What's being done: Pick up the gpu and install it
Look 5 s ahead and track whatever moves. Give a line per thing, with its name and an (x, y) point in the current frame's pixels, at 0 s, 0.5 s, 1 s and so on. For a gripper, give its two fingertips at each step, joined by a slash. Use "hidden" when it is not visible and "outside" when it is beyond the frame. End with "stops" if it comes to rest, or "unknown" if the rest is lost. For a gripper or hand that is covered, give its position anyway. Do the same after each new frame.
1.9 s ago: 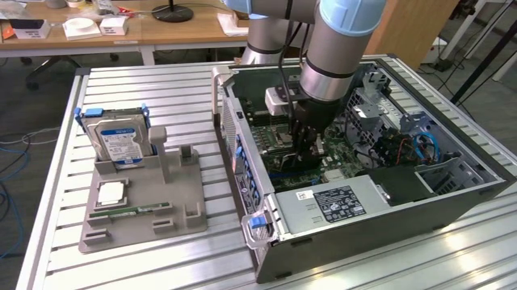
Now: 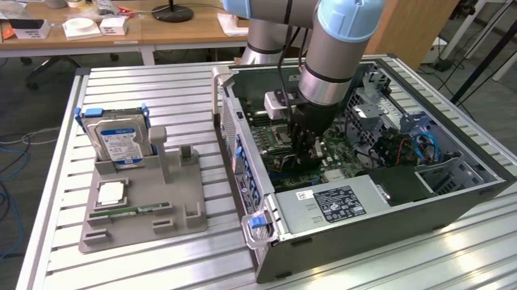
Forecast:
gripper: (293, 161)/(296, 167) (293, 161)/(296, 167) (292, 158)/(297, 169) (291, 155)/(299, 172) (292, 151)/(300, 169) (294, 144)/(302, 162) (297, 136)/(305, 154) (298, 130)/(307, 148) (299, 129)/(307, 148) (300, 132)/(306, 146) (301, 135)/(305, 143)

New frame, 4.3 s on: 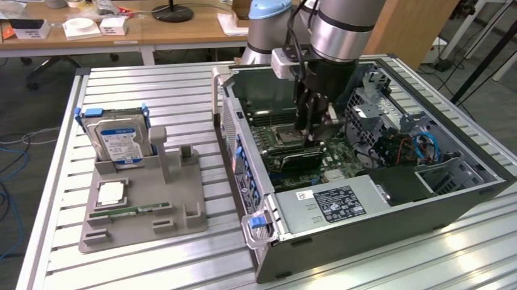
gripper: (299, 130)/(307, 147) (300, 134)/(305, 145) (302, 138)/(303, 140) (302, 139)/(303, 139) (302, 139)/(303, 139) (302, 139)/(303, 139) (300, 143)/(300, 143) (299, 146)/(299, 146) (298, 149)/(298, 149) stops

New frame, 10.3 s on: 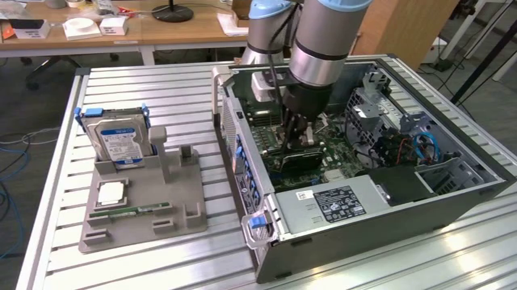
gripper: (287, 152)/(287, 153) (280, 154)/(280, 154) (273, 155)/(273, 155) (266, 156)/(266, 156) (265, 154)/(266, 154) (264, 153)/(265, 153) (263, 152)/(263, 153) (262, 152)/(262, 152) stops

